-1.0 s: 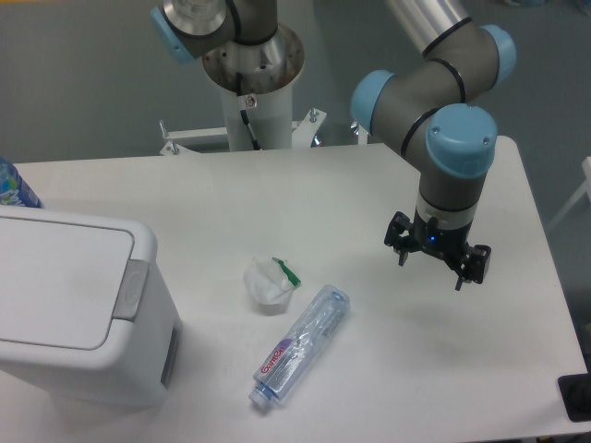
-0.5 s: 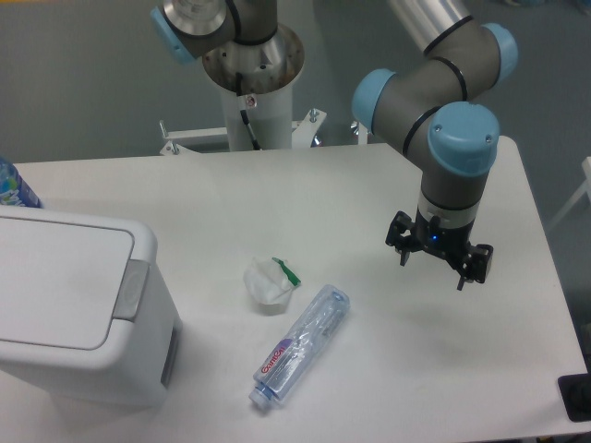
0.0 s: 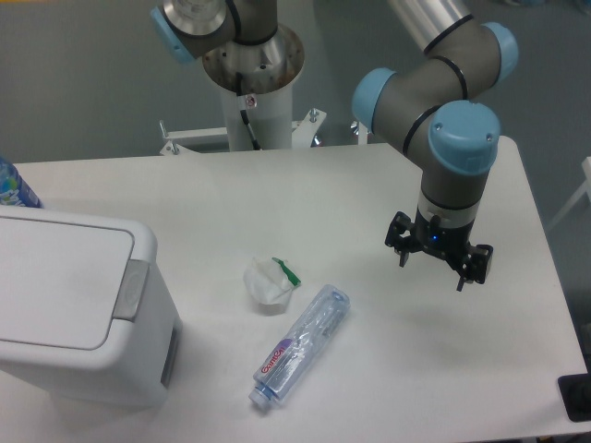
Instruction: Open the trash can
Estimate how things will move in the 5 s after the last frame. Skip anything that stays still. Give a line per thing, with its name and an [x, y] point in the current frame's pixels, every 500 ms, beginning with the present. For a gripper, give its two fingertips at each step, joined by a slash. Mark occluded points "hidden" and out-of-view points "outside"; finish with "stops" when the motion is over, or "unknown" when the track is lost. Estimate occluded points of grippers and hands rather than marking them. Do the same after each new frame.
gripper: [460, 283]/[407, 261] [459, 283]/[407, 261] [460, 283]/[407, 261] [459, 284]/[407, 261] [458, 292]/[401, 276] [402, 311]/[340, 304] [344, 318]/[274, 313] [273, 318]/[199, 309] [234, 316]/[160, 303] [234, 315]/[160, 303] [227, 315]/[155, 303]

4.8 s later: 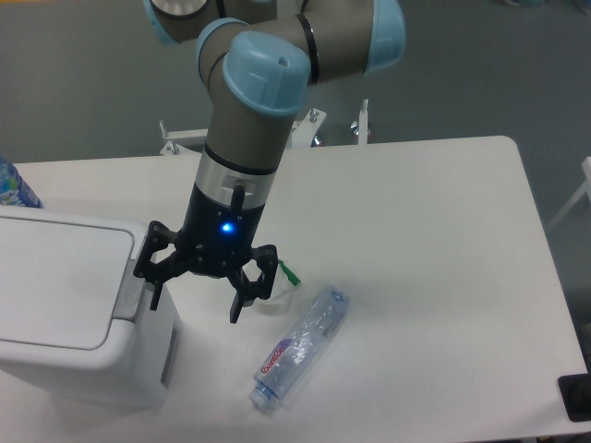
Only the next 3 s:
gripper: [232, 315]/[159, 303] [208, 309]/[135, 295] [207, 308]/[135, 295] [216, 309]/[144, 298] [218, 308]/[144, 297] [320, 309]/[249, 302] [441, 310]/[380, 301]

